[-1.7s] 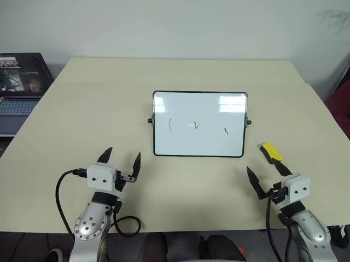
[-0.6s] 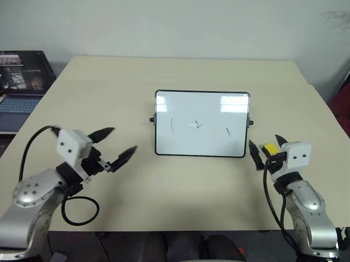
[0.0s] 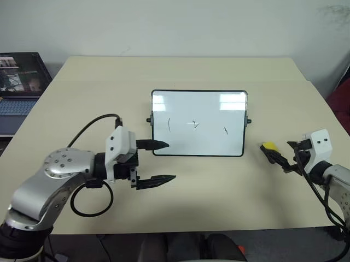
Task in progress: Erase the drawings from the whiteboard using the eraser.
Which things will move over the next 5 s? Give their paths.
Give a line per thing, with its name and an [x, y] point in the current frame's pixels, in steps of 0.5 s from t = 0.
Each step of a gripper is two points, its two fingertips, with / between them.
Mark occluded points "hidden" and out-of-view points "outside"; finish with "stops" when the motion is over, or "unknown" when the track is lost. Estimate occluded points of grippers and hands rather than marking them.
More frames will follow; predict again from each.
yellow and black eraser: [271, 152] [271, 152] [271, 152] [271, 152] [271, 152] [272, 150] [265, 140] [243, 134] [209, 128] [187, 115] [178, 116]
left gripper: [169, 145]/[176, 176] [174, 150]/[180, 178] [179, 154]/[184, 181] [176, 157]/[181, 182] [175, 157]/[180, 183] [173, 156]/[179, 182] [153, 146]/[165, 169] [135, 134]/[152, 153] [127, 131]/[147, 147] [124, 140]/[143, 155] [127, 142]/[144, 160]
right gripper: [264, 148]/[287, 142] [262, 147]/[285, 141] [261, 146]/[283, 139] [259, 146]/[280, 140] [257, 146]/[276, 141] [261, 145]/[274, 141] [254, 135]/[267, 131] [230, 129]/[244, 123] [196, 126]/[208, 117] [177, 116]/[186, 105] [170, 117]/[180, 107]

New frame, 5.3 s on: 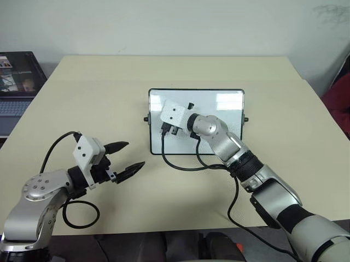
yellow and black eraser: [173, 117] [171, 139] [165, 113] [171, 120] [173, 127] [177, 124] [190, 129] [203, 133] [217, 138] [209, 111] [196, 116]
left gripper: [129, 143]/[145, 162] [130, 145]/[146, 164] [132, 146]/[147, 165] [135, 147]/[150, 166] [137, 146]/[152, 165] [139, 146]/[154, 165] [142, 143]/[157, 163] [145, 140]/[159, 160] [147, 138]/[161, 158] [149, 138]/[164, 160] [151, 140]/[164, 161]
right gripper: [166, 118]/[176, 109] [165, 141]/[174, 132] [156, 113]/[166, 104] [164, 121]/[173, 112] [165, 128]/[174, 119] [167, 124]/[176, 113] [177, 129]/[187, 117] [191, 132]/[201, 122] [204, 136]/[215, 127] [199, 110]/[210, 100] [187, 115]/[196, 106]

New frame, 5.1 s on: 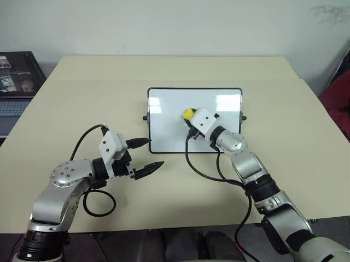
yellow and black eraser: [193, 119] [191, 127] [197, 107] [193, 131] [199, 127] [203, 121] [202, 110] [199, 127] [203, 122] [218, 121] [228, 122]
left gripper: [151, 140]/[164, 162] [152, 141]/[164, 163] [153, 142]/[165, 163] [156, 142]/[168, 164] [156, 142]/[168, 164] [155, 143]/[167, 164] [155, 143]/[167, 165] [155, 143]/[167, 165] [158, 142]/[170, 164] [166, 139]/[177, 162] [174, 136]/[183, 161]
right gripper: [184, 118]/[192, 109] [182, 126]/[191, 117] [188, 107]/[198, 97] [184, 132]/[193, 122] [189, 127]/[199, 117] [193, 121]/[203, 111] [193, 110]/[202, 100] [189, 127]/[199, 117] [192, 121]/[203, 112] [207, 119]/[219, 111] [217, 119]/[229, 112]

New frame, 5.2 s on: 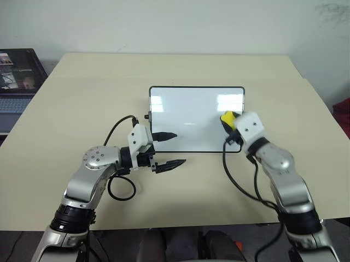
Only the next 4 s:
yellow and black eraser: [232, 123] [223, 123] [218, 124] [218, 112] [200, 126] [227, 124] [260, 133] [268, 144] [270, 145]
left gripper: [177, 135]/[186, 160] [177, 137]/[186, 161] [177, 137]/[185, 161] [177, 138]/[185, 163] [177, 141]/[184, 165] [178, 143]/[185, 167] [186, 145]/[193, 171] [192, 147]/[198, 175] [191, 147]/[197, 175]
right gripper: [221, 120]/[233, 112] [214, 121]/[225, 113] [208, 121]/[219, 114] [208, 108]/[219, 101] [190, 124]/[200, 116] [215, 121]/[228, 112] [249, 131]/[263, 122] [259, 142]/[272, 135] [259, 139]/[277, 133]

